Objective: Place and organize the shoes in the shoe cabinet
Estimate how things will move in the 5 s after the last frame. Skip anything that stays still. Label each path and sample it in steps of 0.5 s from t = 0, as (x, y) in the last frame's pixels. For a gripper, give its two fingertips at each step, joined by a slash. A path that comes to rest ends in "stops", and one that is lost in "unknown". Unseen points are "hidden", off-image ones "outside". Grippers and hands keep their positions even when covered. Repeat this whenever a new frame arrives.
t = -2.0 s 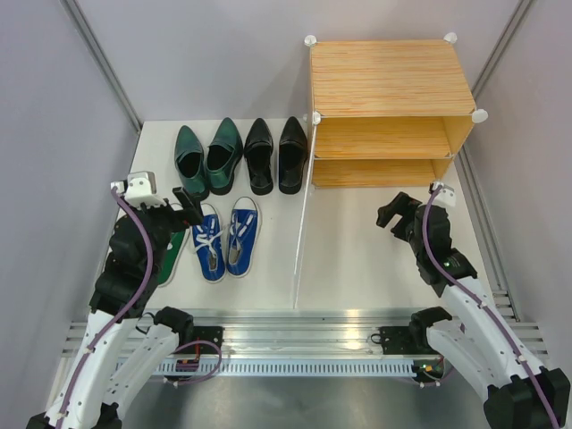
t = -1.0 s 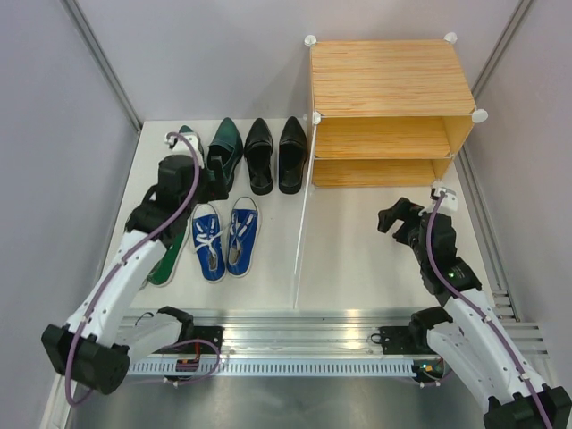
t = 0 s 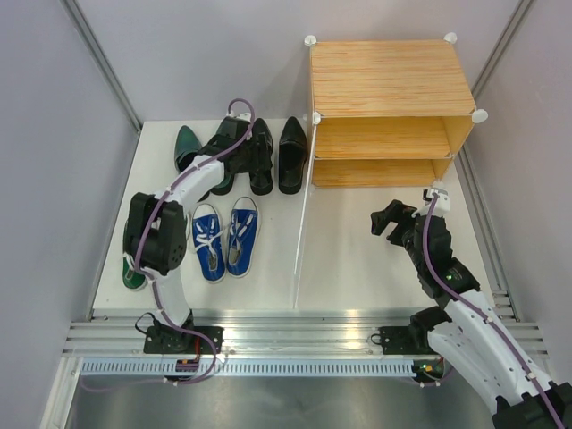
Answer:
black leather loafer: (259, 156) (259, 156) (259, 156) (259, 157) (262, 158) (259, 158) (239, 174) (229, 209) (231, 233) stops
robot's left gripper: (251, 168)/(271, 165) (252, 165)/(266, 164) (241, 171)/(258, 168) (249, 170)/(255, 169) (250, 168)/(250, 168) (245, 157)/(245, 157) (220, 176)/(220, 176) (203, 231)/(203, 231) (198, 247)/(219, 237) (195, 235)/(223, 225) (194, 231)/(218, 224)
robot's right gripper: (373, 214)/(401, 221) (373, 213)/(400, 221) (373, 213)/(400, 221) (372, 214)/(399, 221) (372, 214)/(399, 221) (372, 215)/(399, 222) (371, 216)/(398, 223) (368, 220)/(395, 226) (364, 227)/(390, 231) (363, 232)/(390, 236) (363, 232)/(389, 236)

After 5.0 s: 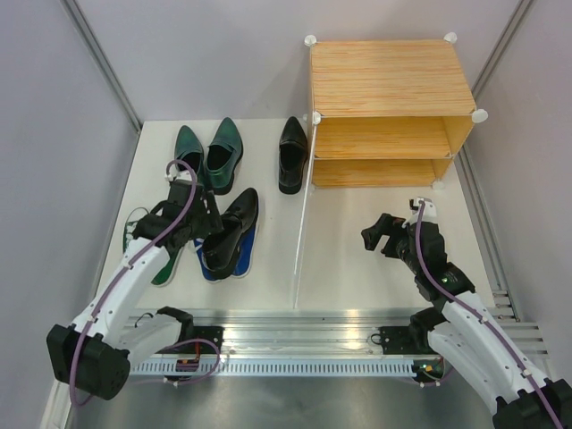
black leather loafer: (231, 233) (231, 233) (231, 228) (228, 198) (258, 174) (307, 184) (361, 205) (402, 223) (373, 234) (362, 248) (362, 248)
translucent white cabinet door: (304, 210) (304, 210) (304, 210) (304, 210) (304, 210) (305, 210) (306, 210) (307, 210) (302, 210) (275, 208) (273, 208)
robot's left gripper: (194, 230)/(219, 224) (213, 234)/(220, 232) (215, 230)/(215, 230) (210, 204)/(210, 204) (235, 174)/(235, 174) (298, 172)/(298, 172) (381, 183)/(381, 183) (383, 220)/(383, 220) (357, 234)/(357, 234) (344, 246)/(361, 248) (342, 194)/(379, 203)
robot's right gripper: (363, 232)/(389, 236) (363, 231)/(389, 235) (363, 232)/(389, 236) (363, 233)/(389, 237) (368, 213)/(394, 217) (395, 205)/(423, 212) (478, 212)/(503, 233) (491, 219)/(516, 245) (458, 220)/(484, 240) (448, 220)/(473, 239) (445, 218)/(470, 238)

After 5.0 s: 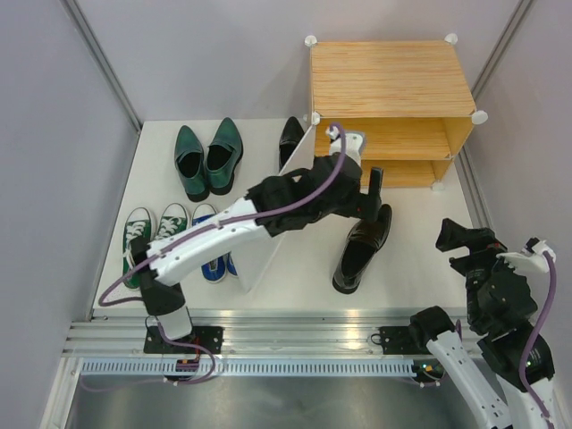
black leather loafer: (362, 248) (362, 248) (362, 248) (356, 247) (351, 244) (349, 244) stops
translucent white cabinet door: (273, 208) (273, 208) (292, 212) stops
robot's left gripper: (342, 194)/(378, 203) (230, 176)/(269, 188) (197, 204)/(234, 213) (198, 203)/(235, 212) (199, 204)/(236, 213) (206, 204)/(243, 214) (206, 204)/(243, 214) (209, 205)/(246, 216) (214, 206)/(250, 218) (219, 207)/(254, 220) (221, 208)/(256, 222)
robot's right gripper: (445, 218)/(469, 238) (384, 231)/(412, 243) (368, 248)/(392, 259) (370, 254)/(370, 255) (356, 245)/(371, 245) (355, 235)/(382, 235) (350, 257)/(376, 260) (340, 280)/(369, 277) (341, 268)/(371, 268) (338, 268)/(363, 267) (335, 266)/(359, 266)

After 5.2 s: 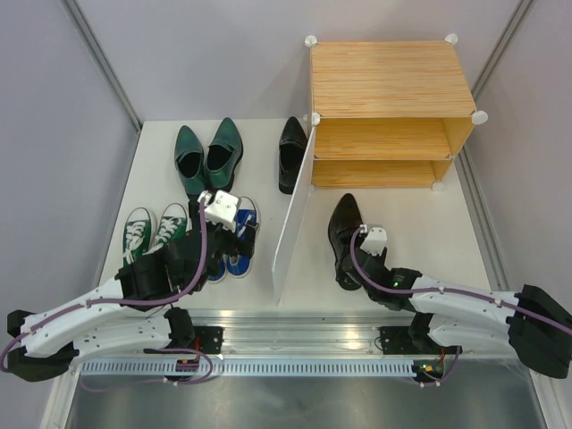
black leather loafer: (347, 241) (351, 236) (352, 219) (355, 187) (352, 159) (339, 141) (333, 134) stops
robot's right gripper: (338, 265)/(362, 266) (342, 259)/(363, 262) (343, 246)/(364, 248) (344, 214)/(370, 215) (341, 182)/(367, 182) (333, 160)/(357, 159) (326, 151)/(350, 151) (326, 152)/(349, 152) (322, 139)/(350, 140) (327, 136)/(357, 137) (321, 163)/(350, 160)

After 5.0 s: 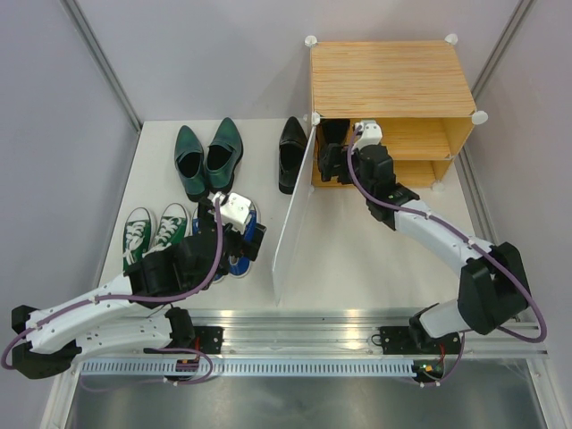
black leather loafer: (333, 133) (333, 129) (333, 125) (332, 122) (332, 119) stops
robot's right gripper: (321, 163)/(350, 160) (321, 163)/(347, 161) (322, 160)/(346, 157) (323, 155)/(346, 151) (322, 149)/(345, 146) (319, 150)/(345, 146) (321, 148)/(349, 143) (332, 160)/(346, 158) (330, 158)/(340, 156) (328, 156)/(339, 154) (326, 154)/(337, 153)

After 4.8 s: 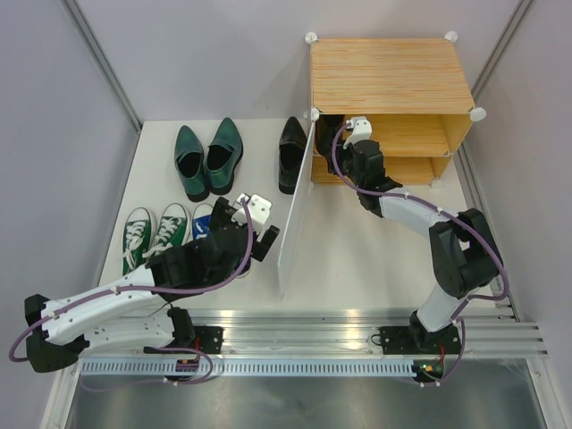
black leather loafer: (292, 156) (292, 156) (292, 156) (292, 156) (292, 156) (292, 156) (291, 156) (286, 158) (273, 142) (261, 104) (334, 126)
robot's left gripper: (233, 211)/(265, 229) (233, 211)/(265, 229) (227, 209)/(260, 226) (197, 184)/(232, 186) (215, 140)/(246, 134) (262, 161)/(286, 154) (278, 170)/(288, 166) (277, 167)/(277, 167) (258, 156)/(258, 156) (237, 129)/(237, 129) (307, 150)/(307, 150)
robot's right gripper: (327, 155)/(338, 154) (321, 155)/(340, 152) (339, 163)/(350, 161) (376, 171)/(393, 173) (384, 191)/(403, 196) (379, 194)/(402, 200) (377, 196)/(400, 202) (373, 198)/(396, 203) (371, 198)/(394, 203) (381, 189)/(404, 193) (444, 183)/(468, 197)

